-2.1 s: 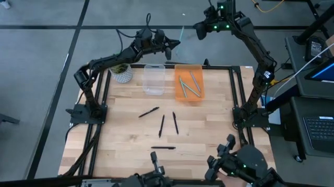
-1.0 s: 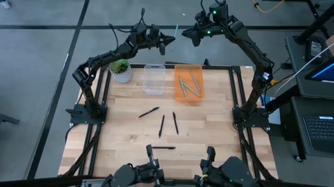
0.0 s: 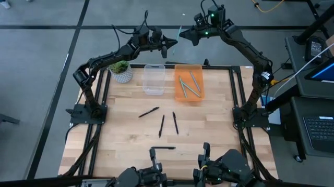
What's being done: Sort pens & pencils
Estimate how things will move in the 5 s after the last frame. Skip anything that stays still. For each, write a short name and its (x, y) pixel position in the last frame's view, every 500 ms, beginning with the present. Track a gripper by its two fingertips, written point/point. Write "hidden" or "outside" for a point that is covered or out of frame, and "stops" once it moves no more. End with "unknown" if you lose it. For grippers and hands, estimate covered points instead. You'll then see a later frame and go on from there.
teal pencil: (177, 41) (178, 41) (179, 42) (179, 42) (181, 43) (191, 52) (197, 71) (193, 77) (193, 78) (192, 80) (190, 82)
robot's left gripper: (177, 41)/(178, 41) (179, 42)/(179, 43) (179, 43)/(179, 43) (179, 44)/(180, 44) (180, 46)/(180, 46) (178, 46)/(178, 46) (177, 46)/(177, 47) (176, 50)/(177, 51) (168, 42)/(169, 43) (160, 34)/(160, 35) (159, 35)/(160, 36)
robot's right gripper: (179, 35)/(180, 34) (179, 35)/(180, 34) (180, 35)/(180, 33) (180, 34)/(180, 34) (181, 35)/(181, 35) (189, 45)/(190, 45) (195, 63)/(195, 63) (189, 71)/(189, 71) (187, 71)/(188, 71) (186, 74)/(187, 74) (185, 76)/(185, 76)

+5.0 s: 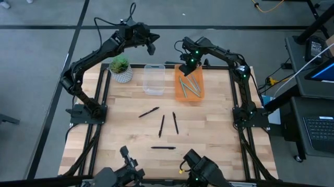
robot's left gripper: (159, 35)/(160, 36) (159, 35)/(160, 36) (159, 35)/(160, 36) (159, 36)/(159, 36) (157, 37)/(157, 38) (152, 52)/(152, 53) (150, 77)/(150, 78) (150, 99)/(151, 100) (147, 110)/(147, 110) (150, 109)/(151, 110) (150, 113)/(151, 114)
robot's right gripper: (185, 76)/(185, 76) (185, 76)/(185, 76) (184, 76)/(185, 76) (183, 77)/(184, 76) (184, 76)/(185, 76) (181, 93)/(182, 92) (190, 105)/(190, 104) (202, 78)/(203, 77) (201, 73)/(202, 71) stops

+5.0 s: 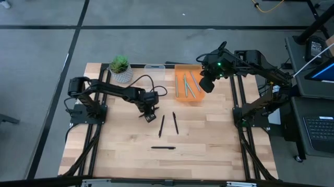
black pen: (149, 112) (149, 112) (149, 112) (149, 112) (149, 113) (151, 111) (152, 107) (152, 102) (156, 89) (156, 81) (154, 76)
robot's left gripper: (150, 113)/(151, 114) (149, 109)/(150, 111) (149, 112)/(149, 113) (149, 112)/(150, 114) (149, 113)/(149, 114) (152, 111)/(152, 111) (151, 107)/(151, 108) (150, 103)/(150, 103) (156, 87)/(157, 87) (155, 80)/(155, 80) (151, 74)/(152, 74)

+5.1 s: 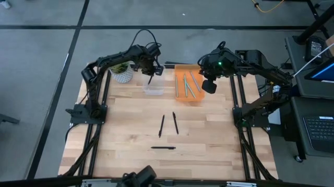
robot's left gripper: (152, 75)/(153, 75) (154, 76)/(154, 76) (155, 76)/(156, 76) (157, 75)/(159, 75) (153, 78)/(155, 79) (159, 105)/(160, 107) (164, 119)/(166, 120) (166, 121)/(168, 122) (164, 123)/(166, 124) stops
robot's right gripper: (200, 73)/(200, 72) (199, 73)/(200, 72) (199, 73)/(200, 72) (200, 74)/(200, 72) (202, 66)/(203, 65) (205, 56)/(206, 55) (207, 51)/(208, 50) (214, 39)/(215, 38) stops

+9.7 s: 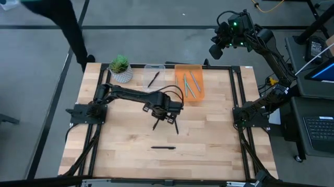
black pen: (158, 120) (157, 113) (154, 94) (150, 78) (153, 74) (154, 75) (155, 77) (157, 79) (159, 81) stops
robot's left gripper: (160, 117)/(160, 117) (159, 110)/(159, 110) (156, 92)/(156, 92) (150, 71)/(151, 71) (155, 73)/(155, 74) (155, 73)/(155, 73) (155, 72)/(157, 74) (157, 75)/(159, 77) (166, 93)/(168, 95) (168, 107)/(170, 110) (159, 128)/(160, 131)
robot's right gripper: (212, 40)/(212, 39) (211, 38)/(212, 37) (211, 38)/(212, 36) (211, 37)/(212, 36) (210, 36)/(211, 35) (210, 35)/(211, 34) (210, 35)/(211, 34) (213, 33)/(214, 32) (219, 31)/(220, 30) (218, 33)/(219, 32) (217, 36)/(218, 35)

